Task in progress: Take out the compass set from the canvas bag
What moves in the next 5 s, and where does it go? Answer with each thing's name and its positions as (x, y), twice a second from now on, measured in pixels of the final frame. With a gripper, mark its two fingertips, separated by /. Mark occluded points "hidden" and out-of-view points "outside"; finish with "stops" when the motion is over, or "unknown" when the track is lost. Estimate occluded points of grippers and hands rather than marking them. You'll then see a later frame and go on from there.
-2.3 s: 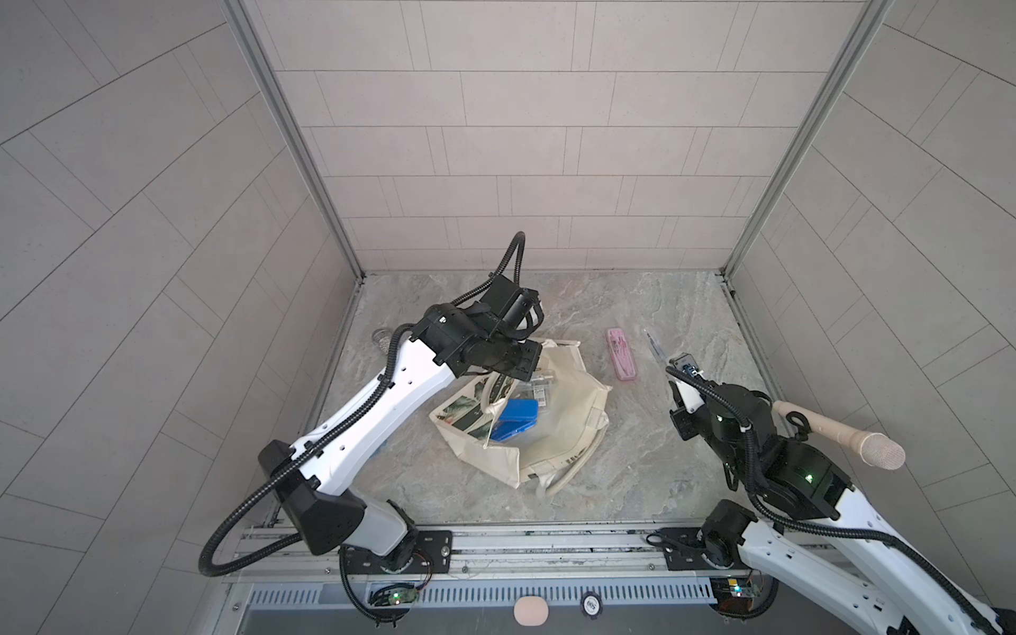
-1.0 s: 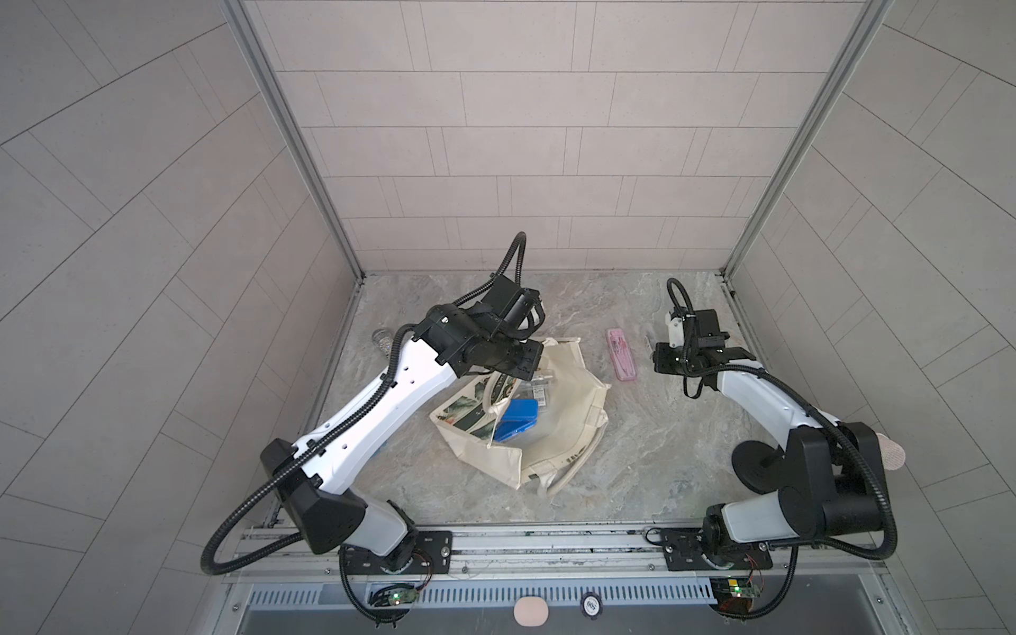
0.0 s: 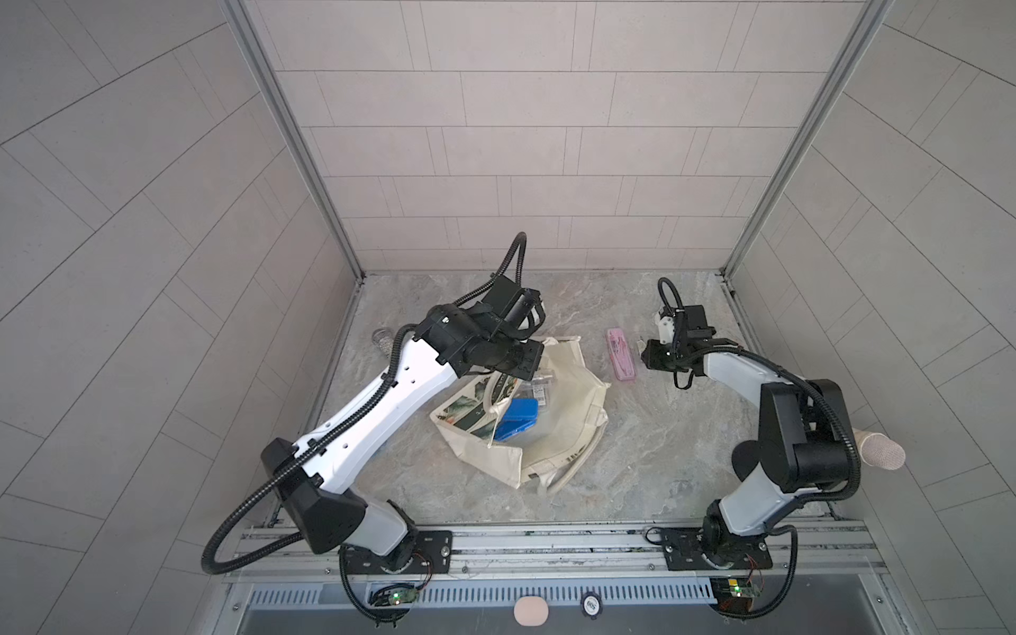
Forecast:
cream canvas tote bag: (524, 413) (524, 413) (523, 411) (522, 408) (521, 410) (521, 411) (523, 412) (526, 413) (529, 414) (535, 408) (520, 379)
blue compass case with clear lid: (516, 427) (516, 426) (515, 424) (514, 423) (513, 423) (511, 424) (512, 425) (513, 426) (514, 427) (518, 424) (507, 404)
solid blue plastic case: (518, 410) (518, 410) (518, 408) (517, 406) (517, 404) (516, 402) (516, 402) (516, 403) (516, 403) (519, 398) (514, 381)
left gripper: (516, 379)/(522, 381) (517, 379)/(523, 381) (519, 381)/(525, 383) (519, 385)/(526, 386) (516, 386)/(525, 387) (513, 387)/(523, 389) (504, 403)/(515, 405) (492, 422)/(505, 426) (481, 441)/(495, 446) (483, 446)/(497, 449) (471, 387)/(477, 389)
right gripper: (641, 357)/(649, 354) (636, 355)/(647, 350) (624, 361)/(636, 354) (603, 370)/(616, 363) (587, 364)/(599, 357) (572, 357)/(583, 350) (570, 354)/(580, 348) (572, 353)/(581, 347) (575, 351)/(583, 346) (578, 351)/(584, 348) (569, 335)/(575, 331)

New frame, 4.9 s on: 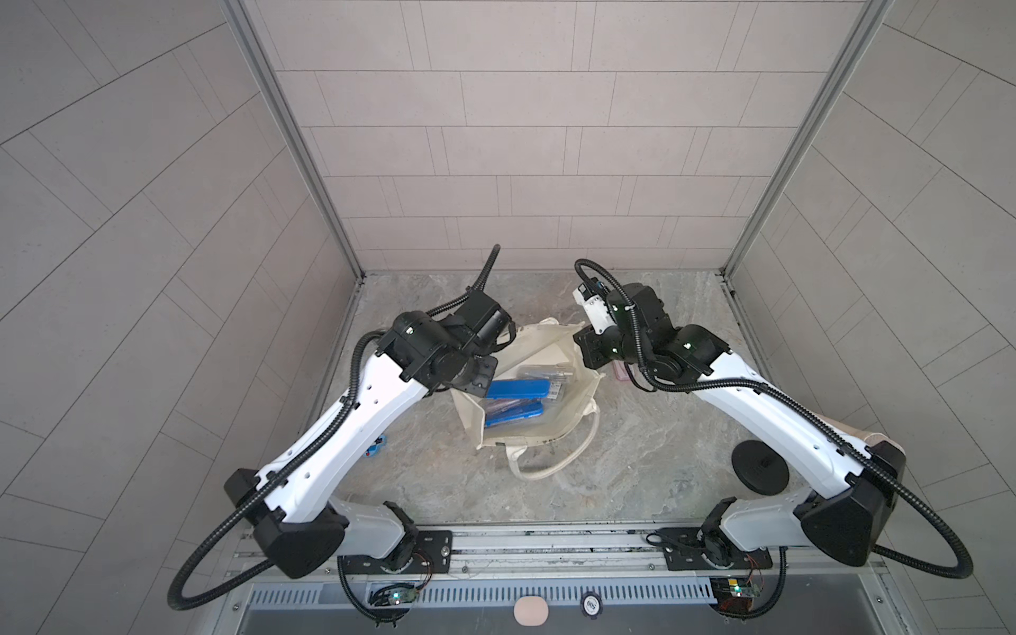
cream canvas tote bag: (525, 386) (498, 354) (521, 378) (514, 387) (506, 396) (511, 393) (511, 392) (511, 391) (513, 386) (513, 389) (511, 395)
blue compass case with clear lid: (513, 413) (483, 371) (489, 387) (492, 394) (492, 401) (491, 398) (491, 397) (491, 395) (492, 395) (491, 397) (487, 405)
solid blue plastic case: (519, 389) (492, 351) (497, 368) (498, 382) stops
clear plastic case with label: (543, 379) (511, 348) (516, 365) (518, 378) (518, 388) (519, 382) (521, 378) stops
left gripper: (473, 395)/(479, 397) (462, 356)/(468, 357) (465, 408)/(472, 408) (465, 429)/(471, 427) (456, 414)/(462, 413) (456, 400)/(462, 398) (456, 393)/(462, 392) (455, 392)/(462, 391) (454, 392)/(460, 391) (454, 389)/(460, 387) (457, 379)/(463, 378)
right gripper: (573, 338)/(579, 335) (551, 321)/(557, 317) (576, 379)/(586, 373) (560, 416)/(573, 402) (522, 425)/(538, 410) (505, 440)/(520, 419) (510, 446)/(518, 426) (493, 419)/(504, 401) (503, 400)/(518, 381) (498, 403)/(513, 383) (484, 416)/(500, 397)

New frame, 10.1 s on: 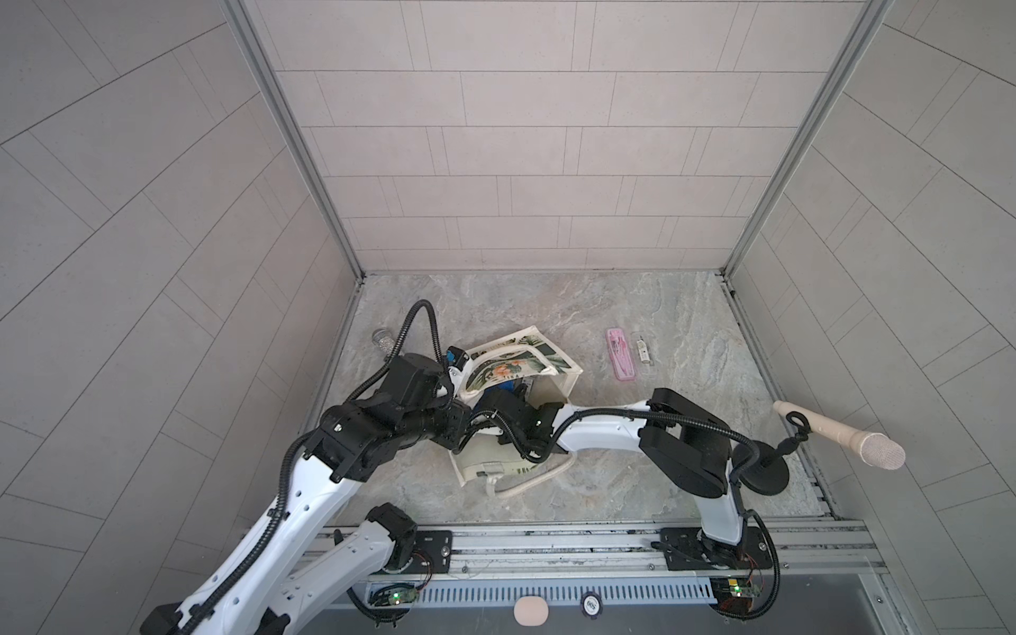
blue compass case with clear lid: hidden (498, 400) (498, 401) (501, 398) (509, 398) (517, 398) (541, 394) (578, 371) (611, 340) (605, 335) (600, 331)
right gripper: (486, 402)/(503, 387) (494, 405)/(508, 393) (499, 404)/(508, 394) (503, 403)/(509, 395) (520, 404)/(525, 396) (538, 405)/(542, 397) (572, 404)/(575, 396) (603, 388)/(608, 382) (624, 365)/(632, 360) (612, 358)/(620, 354) (604, 351)/(612, 348)

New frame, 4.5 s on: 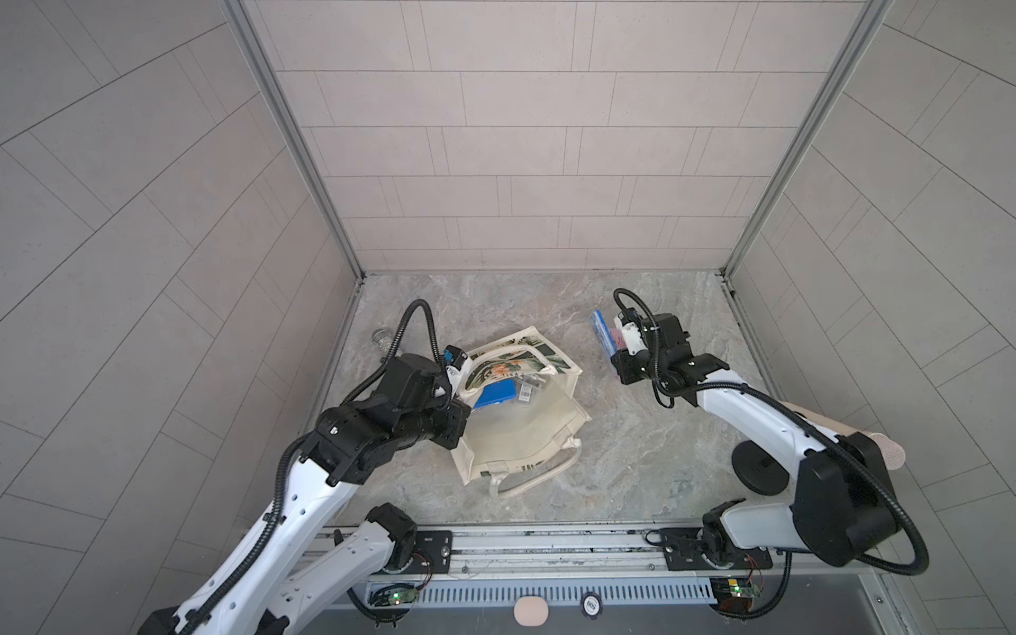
right gripper: (611, 357)/(619, 354) (603, 351)/(611, 348) (602, 357)/(610, 352) (600, 359)/(610, 352) (601, 358)/(612, 348) (603, 351)/(615, 344) (581, 390)/(592, 377) (551, 423)/(561, 404) (529, 430)/(539, 408) (502, 419)/(516, 398) (485, 410)/(501, 390)

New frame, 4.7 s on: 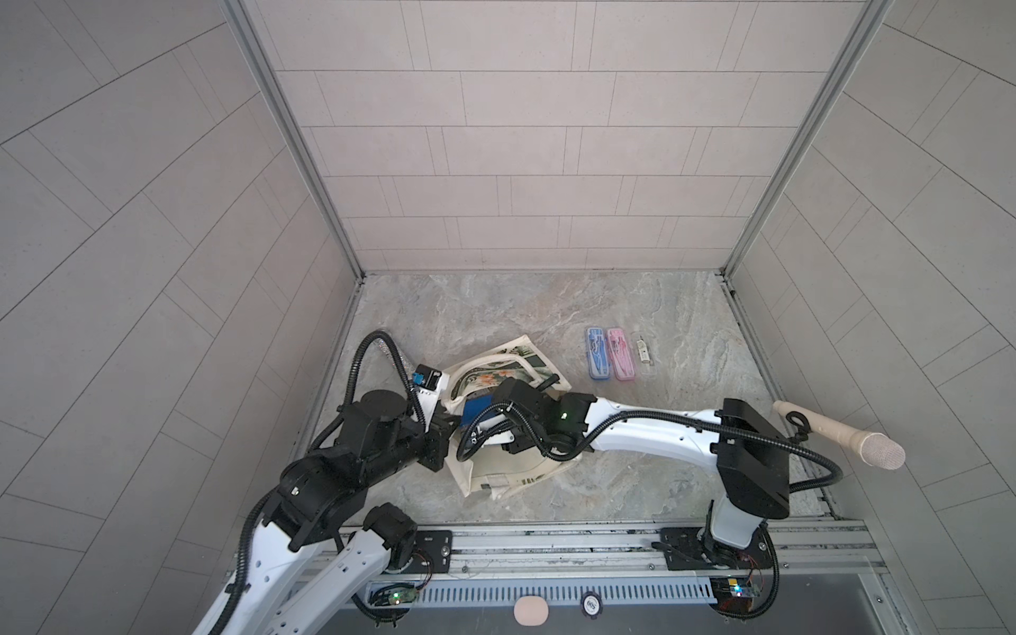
right gripper: (489, 411)/(505, 391) (483, 410)/(498, 390) (477, 409)/(492, 389) (474, 405)/(488, 387) (472, 401)/(487, 383) (469, 396)/(485, 379) (464, 396)/(480, 379) (464, 398)/(478, 384) (471, 400)/(481, 388) (478, 400)/(487, 389) (485, 400)/(492, 390)

